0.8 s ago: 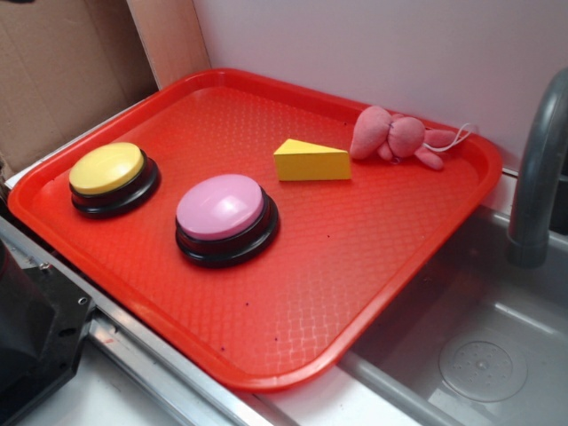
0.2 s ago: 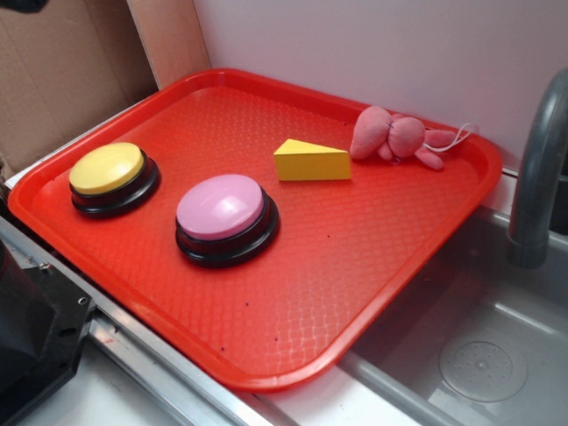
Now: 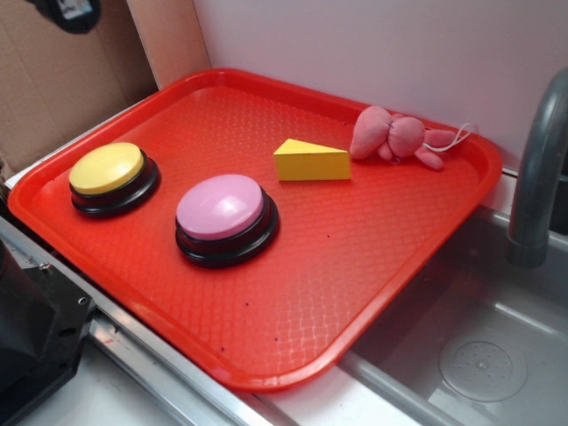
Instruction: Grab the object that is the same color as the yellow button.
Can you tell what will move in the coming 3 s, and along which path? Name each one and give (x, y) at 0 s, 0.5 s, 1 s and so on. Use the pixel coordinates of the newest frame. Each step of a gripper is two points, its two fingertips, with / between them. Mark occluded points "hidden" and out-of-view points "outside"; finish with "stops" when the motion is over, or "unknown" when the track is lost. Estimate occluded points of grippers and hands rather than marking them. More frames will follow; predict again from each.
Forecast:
yellow wedge block: (311, 162) (311, 162) (311, 162) (311, 162) (297, 145) (264, 101) (230, 58)
robot's right gripper: outside/(77, 22) (192, 23)/(200, 59) (280, 85)/(281, 126) (319, 137)/(315, 178) (317, 152)/(314, 179) (301, 134)/(302, 152) (228, 59)/(246, 68)

